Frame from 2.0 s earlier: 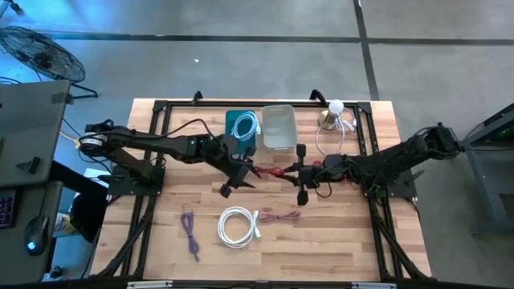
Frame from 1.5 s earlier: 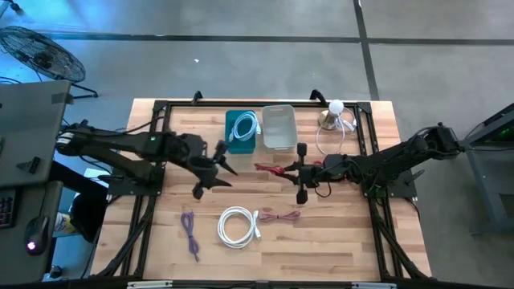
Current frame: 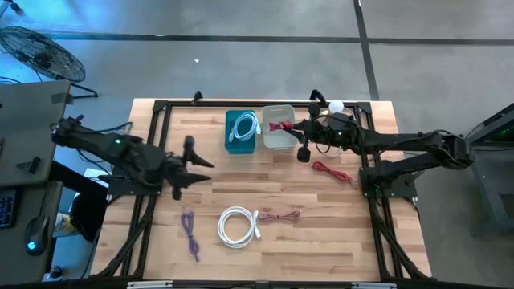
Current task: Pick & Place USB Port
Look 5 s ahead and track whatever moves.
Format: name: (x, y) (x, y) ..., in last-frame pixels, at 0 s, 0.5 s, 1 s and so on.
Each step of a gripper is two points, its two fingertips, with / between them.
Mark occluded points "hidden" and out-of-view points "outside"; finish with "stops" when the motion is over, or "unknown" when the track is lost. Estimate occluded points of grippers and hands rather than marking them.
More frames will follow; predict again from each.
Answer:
red bundled cable: (284, 125) (282, 123) (281, 120) (281, 119) (281, 118) (283, 118) (283, 119) (283, 122) (284, 128) (283, 134) (283, 136)
robot's left gripper: (214, 166)/(211, 177) (198, 163)/(197, 174) (200, 170)/(199, 181) (201, 171)/(199, 182) (204, 173)/(201, 183) (204, 173)/(202, 183) (205, 173)/(203, 183) (205, 172)/(203, 182) (206, 172)/(204, 182) (207, 169)/(205, 178) (207, 168)/(206, 178)
robot's right gripper: (283, 128)/(283, 128) (283, 125)/(283, 125) (279, 120)/(279, 120) (280, 118)/(280, 118) (279, 120)/(279, 120) (279, 120)/(283, 114) (279, 121)/(285, 112) (279, 126)/(285, 116) (279, 139)/(283, 128) (285, 139)/(289, 127) (283, 133)/(286, 123)

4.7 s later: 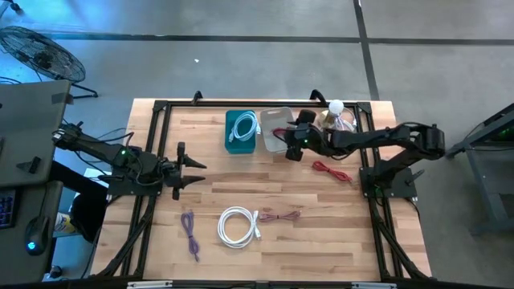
robot's right gripper: (284, 134)/(288, 124) (281, 140)/(284, 130) (285, 164)/(285, 152) (297, 174)/(296, 162) (311, 174)/(309, 163) (312, 162)/(314, 152) (322, 165)/(325, 156) (322, 169)/(325, 161) (323, 173)/(327, 165) stops

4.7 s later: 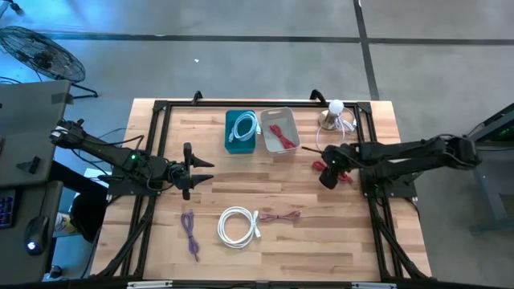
red bundled cable: (333, 172) (333, 172) (333, 172) (333, 172) (333, 172) (332, 171) (321, 159) (307, 145) (296, 136) (286, 129) (277, 125)
robot's right gripper: (323, 172)/(328, 165) (323, 172)/(328, 166) (323, 172)/(328, 166) (323, 173)/(328, 166) (324, 175)/(329, 168) (328, 171)/(329, 170) (324, 167)/(325, 166) (307, 149)/(307, 148) (295, 131)/(295, 130) (284, 124)/(285, 123) (277, 124)/(279, 119)

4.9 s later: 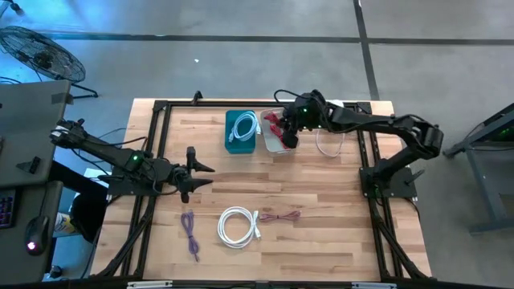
red bundled cable: (279, 124) (270, 128) stops
robot's left gripper: (215, 171)/(213, 181) (214, 172)/(213, 181) (214, 172)/(212, 181) (215, 174)/(214, 183) (223, 185)/(219, 194) (226, 206)/(220, 214) stops
robot's right gripper: (277, 125)/(278, 122) (277, 125)/(280, 117) (274, 141)/(275, 133) (292, 158)/(292, 149) (297, 175)/(296, 167) (299, 183)/(298, 174) (302, 196)/(300, 188) (294, 212)/(292, 203) (288, 216)/(286, 208) (283, 221)/(282, 214) (283, 222)/(282, 214)

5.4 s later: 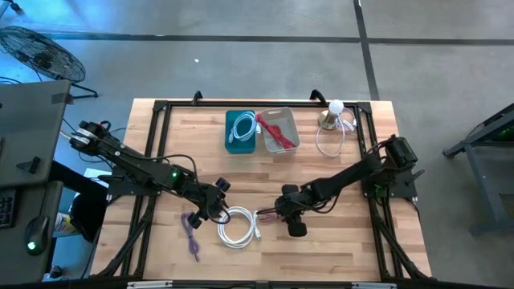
pink bundled cable: (279, 217) (276, 212) (271, 205) (266, 202) (262, 204) (259, 205) (257, 204) (256, 201) (255, 190) (254, 161) (254, 145)
robot's left gripper: (228, 208)/(221, 216) (228, 208)/(221, 216) (228, 207)/(222, 215) (240, 199)/(235, 207) (251, 199)/(247, 208) (254, 204)/(250, 214) (251, 212)/(251, 213) (252, 208)/(251, 209) (247, 201)/(247, 202) (249, 168)/(248, 169) (248, 150)/(248, 151)
robot's right gripper: (283, 221)/(282, 214) (279, 212)/(279, 212) (274, 205)/(274, 205) (271, 201)/(271, 201) (266, 204)/(266, 204) (262, 200)/(262, 200) (261, 200)/(261, 200) (263, 200)/(263, 193) (267, 203)/(268, 195) (268, 207)/(269, 198) (271, 195)/(272, 187)

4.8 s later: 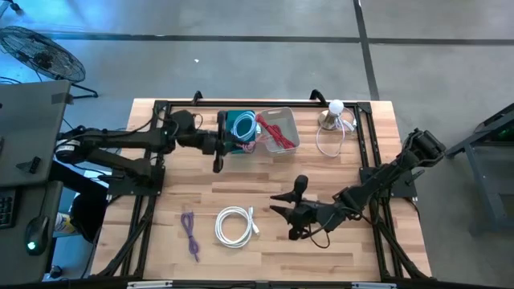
pink bundled cable: (254, 144) (255, 147) (255, 147) (255, 149) (255, 149) (255, 146) (258, 140) (261, 134) (268, 118) (276, 105) (275, 110)
robot's left gripper: (249, 146)/(249, 147) (247, 149)/(247, 150) (247, 149)/(247, 150) (247, 152)/(247, 153) (249, 154)/(249, 154) (249, 154)/(249, 156) (247, 157)/(246, 159) (248, 153)/(244, 166) (235, 155)/(230, 167) (229, 159)/(224, 171) (230, 159)/(224, 171)
robot's right gripper: (270, 206)/(271, 198) (269, 173)/(271, 166) (262, 161)/(265, 155) (259, 151)/(261, 145) (256, 150)/(258, 144) (257, 142)/(258, 141) (259, 140)/(259, 139) (262, 135)/(262, 134) (268, 118)/(268, 117) (278, 105)/(279, 104) (277, 113)/(278, 112)

